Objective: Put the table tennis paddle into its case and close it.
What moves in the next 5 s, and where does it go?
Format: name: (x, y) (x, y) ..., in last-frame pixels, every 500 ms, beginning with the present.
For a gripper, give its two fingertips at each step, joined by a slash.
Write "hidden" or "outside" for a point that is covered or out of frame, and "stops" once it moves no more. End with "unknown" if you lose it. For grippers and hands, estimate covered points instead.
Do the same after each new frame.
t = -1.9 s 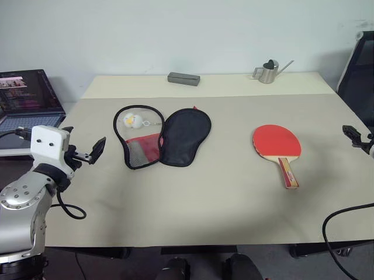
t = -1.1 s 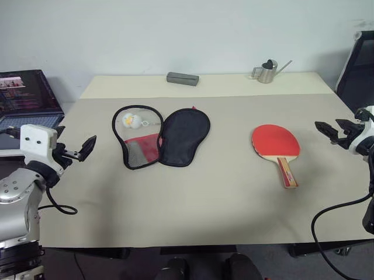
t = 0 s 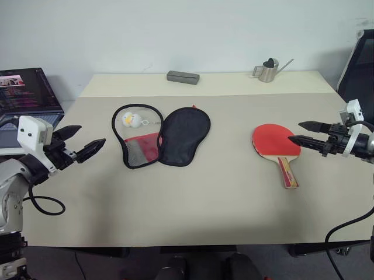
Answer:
red table tennis paddle: (278, 148) (278, 148) (277, 147) (274, 146) (271, 146) (269, 145) stops
red and black paddle case: (161, 135) (161, 135) (160, 135) (157, 135) (155, 136) (152, 136) (160, 135) (172, 133) (182, 133) (186, 133) (186, 134)
white duck keychain: (133, 120) (133, 120) (131, 120) (129, 120) (126, 121) (124, 122) (129, 122) (140, 122) (151, 122) (154, 122) (154, 122)
left gripper: (82, 126)/(106, 139) (98, 132)/(117, 146) (104, 134)/(121, 148) (109, 134)/(124, 151) (110, 130)/(126, 148) (111, 131)/(127, 148) (114, 133)/(129, 150) (120, 133)/(134, 150) (122, 131)/(137, 149) (125, 130)/(139, 148) (127, 129)/(140, 147)
right gripper: (288, 137)/(298, 124) (248, 136)/(261, 129) (203, 139)/(217, 132) (185, 144)/(198, 138) (181, 147)/(194, 140) (184, 147)/(191, 142) (197, 145)/(200, 142) (211, 142)/(214, 140) (223, 141)/(226, 138) (224, 142)/(232, 136) (233, 125)/(248, 118)

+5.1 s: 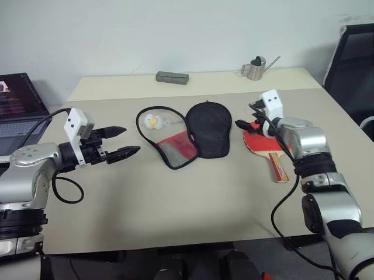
red table tennis paddle: (268, 144) (270, 145) (269, 145) (266, 147) (259, 146) (252, 145) (260, 139) (251, 122) (212, 113) (203, 121) (200, 124)
left gripper: (127, 129)/(141, 147) (137, 118)/(151, 136) (143, 119)/(155, 138) (141, 119)/(154, 138) (140, 119)/(153, 137) (139, 118)/(153, 137) (130, 116)/(145, 134) (123, 115)/(139, 132) (122, 117)/(138, 134) (119, 116)/(135, 134) (119, 117)/(135, 134)
right gripper: (235, 121)/(251, 114) (265, 139)/(286, 127) (265, 166)/(280, 154) (262, 164)/(277, 153) (255, 162)/(269, 154) (254, 159)/(263, 155) (260, 155)/(268, 152) (251, 138)/(259, 135) (216, 129)/(224, 126) (206, 135)/(214, 132) (203, 138)/(211, 135)

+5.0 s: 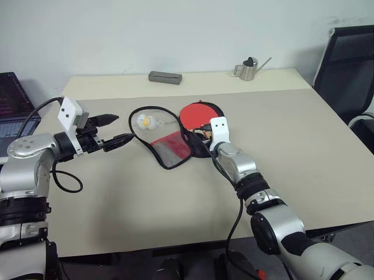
red table tennis paddle: (200, 124) (201, 123) (202, 123) (203, 124) (203, 124) (204, 124) (207, 124) (207, 124) (207, 124) (209, 124) (205, 124)
red and black paddle case: (179, 134) (179, 134) (180, 134) (181, 134) (181, 134) (182, 134) (187, 130) (198, 125) (209, 127) (209, 127) (205, 127)
white duck keychain: (147, 122) (147, 122) (149, 122) (150, 122) (150, 122) (151, 122) (154, 121) (154, 121) (154, 121) (156, 120) (152, 121)
left gripper: (119, 117)/(135, 134) (119, 117)/(136, 135) (106, 122)/(125, 137) (120, 128)/(139, 140) (131, 136)/(149, 146) (138, 138)/(155, 148) (151, 133)/(167, 143) (176, 119)/(191, 131) (202, 119)/(216, 134) (177, 130)/(188, 143) (164, 120)/(176, 136)
right gripper: (203, 138)/(211, 135) (199, 134)/(214, 128) (204, 125)/(223, 118) (216, 137)/(233, 126) (220, 150)/(234, 135) (237, 145)/(246, 123) (247, 143)/(253, 118) (253, 146)/(262, 121) (259, 152)/(271, 127) (232, 130)/(248, 117) (219, 127)/(235, 120)

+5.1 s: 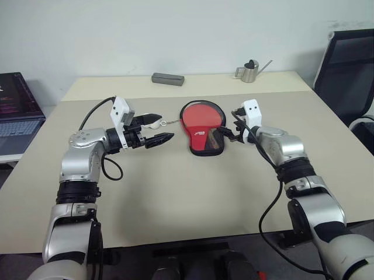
red table tennis paddle: (203, 124) (203, 124) (198, 124) (195, 124) (195, 124) (195, 124) (195, 124) (194, 124) (193, 125) stops
red and black paddle case: (204, 127) (203, 127) (199, 128) (195, 128) (196, 128) (195, 127) (195, 127) (194, 127) stops
white duck keychain: (151, 121) (151, 122) (147, 123) (144, 123) (144, 123) (144, 123) (143, 123) (143, 123) stops
left gripper: (162, 117)/(174, 134) (158, 116)/(171, 133) (156, 119)/(169, 137) (153, 118)/(166, 136) (151, 118)/(165, 135) (151, 119)/(165, 136) (150, 120)/(163, 138) (149, 120)/(163, 138) (151, 120)/(165, 138) (152, 120)/(166, 138) (147, 126)/(160, 144)
right gripper: (217, 128)/(233, 121) (211, 133)/(225, 126) (207, 134)/(220, 128) (204, 136)/(216, 129) (203, 135)/(214, 128) (202, 134)/(211, 128) (202, 135)/(210, 128) (201, 134)/(211, 129) (199, 135)/(210, 130) (198, 137)/(206, 133) (203, 140)/(207, 137)

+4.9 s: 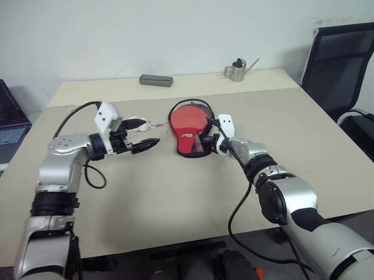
red table tennis paddle: (191, 125) (195, 129) (202, 147) (212, 164) (220, 177) (220, 178) stops
red and black paddle case: (192, 128) (196, 132) (203, 152) (213, 169) (221, 184) (221, 185) stops
white duck keychain: (140, 124) (142, 123) (155, 125) (167, 135) (182, 142) (180, 142) (178, 143) (177, 143) stops
left gripper: (147, 121)/(160, 139) (150, 143)/(160, 163) (157, 159)/(164, 180) (165, 169)/(169, 193) (174, 177)/(174, 204) (172, 174)/(173, 202) (171, 172)/(173, 199) (162, 162)/(167, 186) (150, 151)/(159, 174) (146, 149)/(156, 170) (147, 146)/(158, 166)
right gripper: (202, 139)/(206, 136) (207, 142)/(210, 141) (217, 166)/(221, 164) (229, 186)/(233, 184) (239, 203)/(244, 201) (237, 186)/(248, 182) (236, 169)/(252, 164) (231, 160)/(247, 146) (219, 174)/(228, 154) (206, 181)/(213, 158) (202, 188)/(207, 165)

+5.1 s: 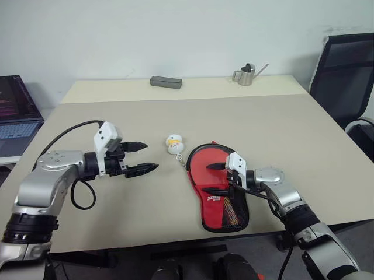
white duck keychain: (175, 145) (173, 145) (172, 145) (173, 145) (170, 148) (167, 150) (179, 139) (175, 129) (189, 126) (196, 124) (203, 121)
left gripper: (148, 146)/(159, 165) (157, 141)/(169, 157) (166, 138)/(180, 150) (170, 141)/(183, 150) (169, 145)/(180, 152) (166, 147)/(176, 153) (178, 137)/(188, 142) (174, 128)/(182, 134) (187, 125)/(195, 130) (194, 122)/(202, 127) (200, 119)/(208, 124)
right gripper: (202, 189)/(206, 167) (199, 188)/(204, 166) (197, 187)/(203, 165) (195, 184)/(203, 163) (197, 184)/(205, 164) (200, 185)/(208, 164) (197, 185)/(205, 164) (196, 185)/(205, 164) (196, 186)/(206, 165) (198, 192)/(208, 170) (200, 195)/(210, 173)

